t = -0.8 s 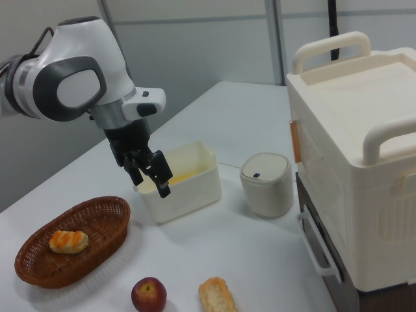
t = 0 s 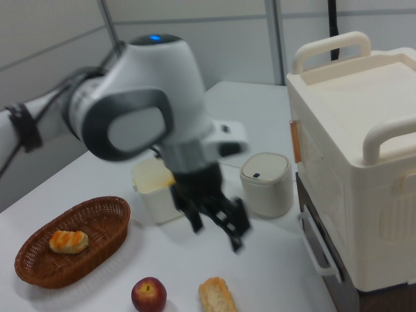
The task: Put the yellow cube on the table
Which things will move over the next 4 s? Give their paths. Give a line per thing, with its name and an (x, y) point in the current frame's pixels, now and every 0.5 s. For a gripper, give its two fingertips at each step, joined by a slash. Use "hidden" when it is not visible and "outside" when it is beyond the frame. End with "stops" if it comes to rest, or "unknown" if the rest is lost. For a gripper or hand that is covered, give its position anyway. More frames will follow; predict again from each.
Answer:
yellow cube: hidden hidden hidden hidden hidden hidden (215, 253) (204, 262) (200, 265)
gripper: (235, 247)/(200, 231) outside/(282, 300) outside outside outside (268, 295)/(246, 284) (210, 249)/(192, 241) (205, 239)/(178, 229) (203, 217)/(176, 208)

